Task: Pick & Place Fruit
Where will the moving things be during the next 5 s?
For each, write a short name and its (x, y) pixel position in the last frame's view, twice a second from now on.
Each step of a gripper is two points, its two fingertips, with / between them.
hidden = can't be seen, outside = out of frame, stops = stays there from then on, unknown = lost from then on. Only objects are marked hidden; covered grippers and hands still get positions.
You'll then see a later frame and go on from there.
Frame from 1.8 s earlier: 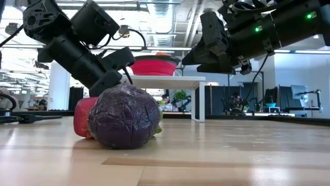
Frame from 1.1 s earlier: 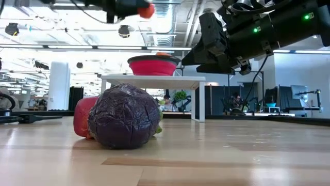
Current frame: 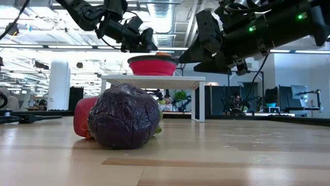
red pomegranate: (92, 118) (92, 118) (92, 118) (92, 118) (89, 118) (88, 103) (108, 26) (118, 2) (123, 0) (126, 0) (133, 16)
robot's left gripper: (150, 51)/(157, 49) (153, 28)/(157, 23) (115, 61)/(103, 53) (85, 83)/(47, 77) (110, 98)/(68, 105) (100, 120)/(67, 126) (118, 35)/(102, 21) (127, 9)/outside (134, 6)/outside (134, 4)/outside (142, 7)/outside
robot's right gripper: (179, 62)/(193, 70) (179, 63)/(192, 71) (179, 63)/(192, 71) (178, 61)/(191, 70) (176, 58)/(189, 71) (179, 54)/(191, 70) (172, 56)/(182, 72) outside outside outside (143, 12)/(150, 21)

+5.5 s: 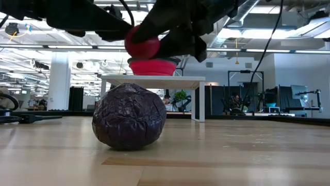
red pomegranate: (142, 42) (141, 41) (144, 23) (148, 5) hidden hidden hidden hidden hidden hidden hidden
robot's left gripper: (141, 36)/(123, 28) (141, 40)/(133, 34) (141, 38)/(135, 34) (143, 21)/(139, 12) outside outside outside outside outside outside outside
robot's right gripper: (135, 41)/(145, 56) (133, 41)/(144, 57) (130, 38)/(141, 55) (147, 63)/(161, 70) outside outside outside outside outside outside outside

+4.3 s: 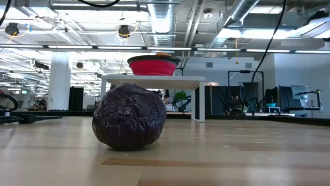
red pomegranate: hidden hidden hidden (143, 10) (139, 42) (135, 53) (135, 58) stops
robot's left gripper: outside outside outside (147, 16)/(150, 13) (137, 39)/(142, 38) (135, 52)/(140, 52) (133, 54)/(139, 54) (130, 58)/(137, 57) (129, 52)/(138, 51) (133, 40)/(137, 38) (98, 45)/(91, 37)
robot's right gripper: outside outside outside outside/(145, 15) outside/(145, 16) outside/(144, 15) outside/(144, 15) outside/(144, 15) outside/(144, 15) (125, 2)/(143, 24) outside

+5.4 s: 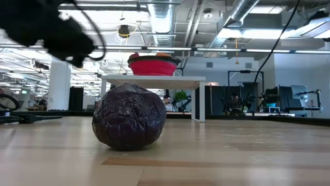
dark mangosteen with green cap: hidden hidden (149, 109) (160, 52) (155, 0) hidden hidden (156, 4) (151, 23) (147, 36) (149, 34)
robot's left gripper: (94, 50)/(79, 39) (148, 84)/(121, 74) (151, 104)/(127, 104) (163, 49)/(158, 29) outside outside (160, 2)/outside outside outside (154, 32)/(147, 29) (153, 34)/(148, 32)
robot's right gripper: outside outside (194, 1)/(202, 13) (204, 51)/(211, 52) (155, 18)/(169, 16) outside outside outside/(162, 4) (146, 30)/(158, 35) (141, 42)/(153, 46) (142, 45)/(154, 49)

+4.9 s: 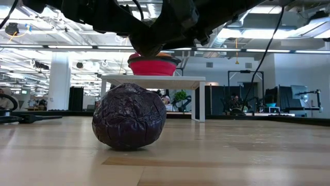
dark mangosteen with green cap: (147, 38) (154, 15) hidden hidden hidden hidden (146, 1) (146, 2) (145, 21) (145, 39) (144, 52)
robot's left gripper: (153, 34)/(148, 32) (152, 36)/(152, 32) outside outside outside outside outside outside (145, 14)/(153, 13) (144, 40)/(152, 41) (139, 51)/(148, 52)
robot's right gripper: (142, 44)/(153, 48) (158, 74)/(172, 75) outside/(186, 6) outside outside outside outside/(152, 5) (159, 23)/(169, 35) (161, 26)/(172, 39) (161, 26)/(172, 39) (160, 23)/(171, 37)

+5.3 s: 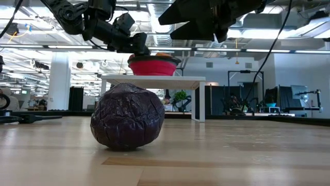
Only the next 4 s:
robot's left gripper: (139, 52)/(149, 52) (136, 46)/(148, 45) (143, 28)/(151, 27) (149, 44)/(155, 46) (145, 46)/(146, 47) (137, 44)/(138, 44) (141, 37)/(141, 37) (119, 12)/(119, 12) (82, 70)/(82, 70)
robot's right gripper: (160, 23)/(171, 37) (160, 23)/(171, 37) (160, 23)/(171, 37) (158, 23)/(169, 38) (159, 22)/(170, 37) (159, 22)/(170, 37) (162, 26)/(172, 39) (158, 47)/(150, 66) (127, 99)/(119, 104)

